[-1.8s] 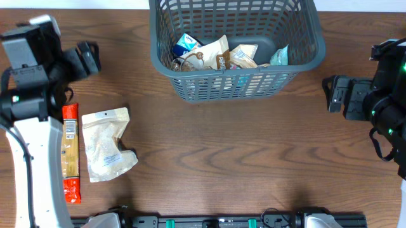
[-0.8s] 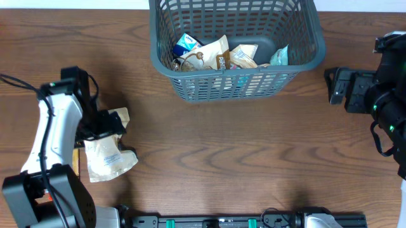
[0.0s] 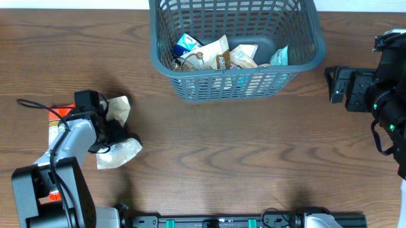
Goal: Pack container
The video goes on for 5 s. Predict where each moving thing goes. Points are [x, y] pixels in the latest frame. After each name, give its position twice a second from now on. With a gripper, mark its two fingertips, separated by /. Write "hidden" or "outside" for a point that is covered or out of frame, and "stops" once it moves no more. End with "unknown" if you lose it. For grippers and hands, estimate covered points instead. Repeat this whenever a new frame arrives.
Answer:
white plastic pouch: [115, 133] [117, 122] [145, 83] [172, 44] [204, 20] [220, 34] [222, 37] stops
robot's left gripper: [105, 142]/[119, 136] [109, 127]/[110, 127] [70, 45]/[71, 44] outside [193, 11]/[201, 15] [164, 3]/[194, 12] [43, 79]/[80, 68] [38, 124]/[71, 114] [43, 125]/[74, 119] [47, 118]/[75, 113] [54, 117]/[69, 114]
robot's right gripper: [339, 71]/[390, 74] [339, 71]/[390, 74] [339, 71]/[390, 74] [338, 70]/[389, 73] [336, 74]/[387, 77] [336, 75]/[386, 78] [334, 73]/[384, 76] [332, 72]/[381, 74] stops

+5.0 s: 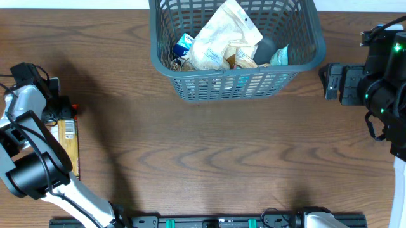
spaghetti pack with orange ends: [64, 153] [64, 153] [67, 154] [69, 160] [72, 164] [64, 155] [60, 137] [67, 121] [73, 105] [67, 82] [68, 84]
robot's left gripper: [54, 117]/[69, 114] [53, 125]/[78, 119] [60, 129]/[79, 124] [59, 146]/[80, 138] [66, 147]/[68, 146] [55, 136]/[58, 135] [50, 113]/[53, 112] [66, 93]/[69, 93] [68, 78]/[70, 77] [51, 56]/[52, 56] [55, 62]/[56, 62]

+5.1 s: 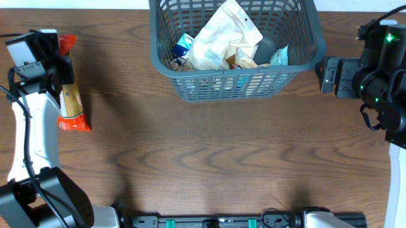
spaghetti pack with orange ends: [69, 84] [68, 77] [72, 53] [82, 18] [119, 3] [179, 13] [208, 32] [212, 40] [228, 43] [232, 79] [233, 78]
robot's left gripper: [57, 64]/[57, 64] [54, 57]/[54, 57] [58, 34]/[59, 34] outside outside outside [203, 7]/[204, 7] [207, 18]/[208, 18] [232, 28]/[233, 28] [233, 16]/[254, 43] outside/[197, 10]

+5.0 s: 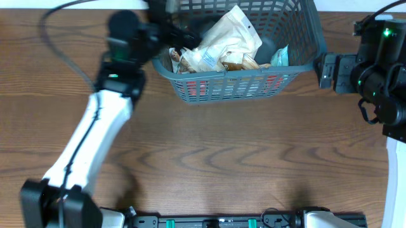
robot's left gripper: outside/[197, 10] [49, 57]/[87, 46] [43, 102]/[84, 89] [37, 149]/[84, 134] [48, 176]/[95, 163] [67, 172]/[107, 160] stops
robot's right gripper: [327, 61]/[374, 62] [358, 62]/outside [377, 76]/outside [367, 137]/outside [361, 196]/outside [346, 169]/[396, 181] [340, 165]/[388, 176] [336, 170]/[384, 180] [352, 166]/[402, 182] [369, 138]/outside [327, 119]/[370, 121]

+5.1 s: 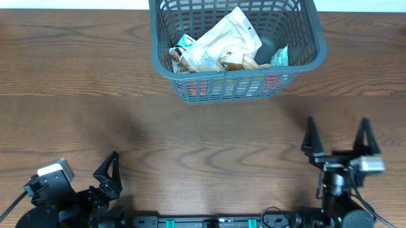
robot's left gripper: [66, 171]/[107, 159] [67, 171]/[107, 159] [67, 171]/[107, 159] [67, 171]/[107, 159] [61, 162]/[102, 150] [71, 135]/[110, 129] [100, 127]/[134, 127] [104, 129]/[137, 129] stops
robot's right gripper: [319, 118]/[359, 118] [305, 118]/[341, 118] [303, 119]/[338, 119] [292, 126]/[323, 128] stops

